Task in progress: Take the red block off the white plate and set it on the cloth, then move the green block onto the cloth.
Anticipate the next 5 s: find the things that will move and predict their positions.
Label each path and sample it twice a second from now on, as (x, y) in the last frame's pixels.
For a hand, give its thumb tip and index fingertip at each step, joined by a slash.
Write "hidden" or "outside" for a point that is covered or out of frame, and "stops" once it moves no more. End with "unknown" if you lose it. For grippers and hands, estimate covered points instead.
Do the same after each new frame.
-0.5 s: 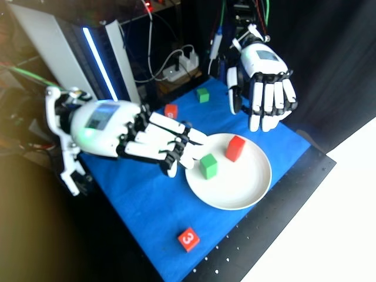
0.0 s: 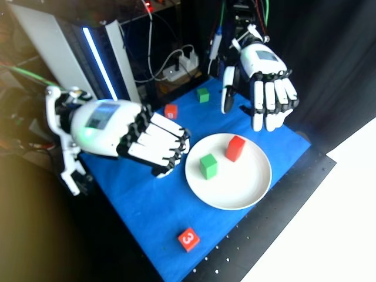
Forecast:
red rectangular block: (235, 148) (235, 148) (235, 148) (235, 148) (233, 135) (227, 116) (216, 110) (212, 108) (212, 110) stops
left robot hand: (171, 135)/(187, 149) (171, 135)/(188, 149) (171, 135)/(189, 149) (171, 135)/(189, 149) (171, 136)/(188, 150) (170, 136)/(187, 151) (170, 136)/(187, 151) (172, 138)/(189, 153) (175, 140)/(192, 157) (178, 142)/(194, 160) (186, 145)/(202, 162)
right robot hand: (224, 112)/(257, 130) (224, 123)/(251, 139) (224, 133)/(246, 147) (225, 140)/(240, 153) (226, 129)/(234, 139) (219, 110)/(226, 116) (208, 103)/(215, 110) (206, 100)/(219, 107) (210, 99)/(232, 107) (213, 98)/(245, 106) (215, 97)/(250, 106)

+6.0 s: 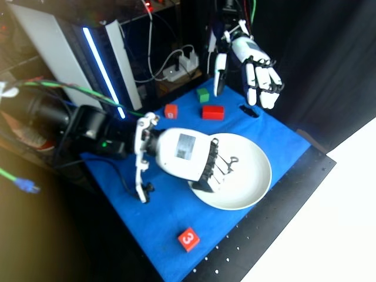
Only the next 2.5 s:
green block: hidden hidden hidden hidden (176, 134) (165, 129)
left robot hand: (210, 155)/(224, 166) (208, 156)/(220, 167) (206, 141)/(222, 150) (184, 115)/(200, 124) (170, 122)/(186, 127) (157, 120)/(169, 129)
right robot hand: (216, 95)/(251, 104) (217, 96)/(252, 104) (220, 94)/(255, 102) (223, 90)/(260, 96) stops

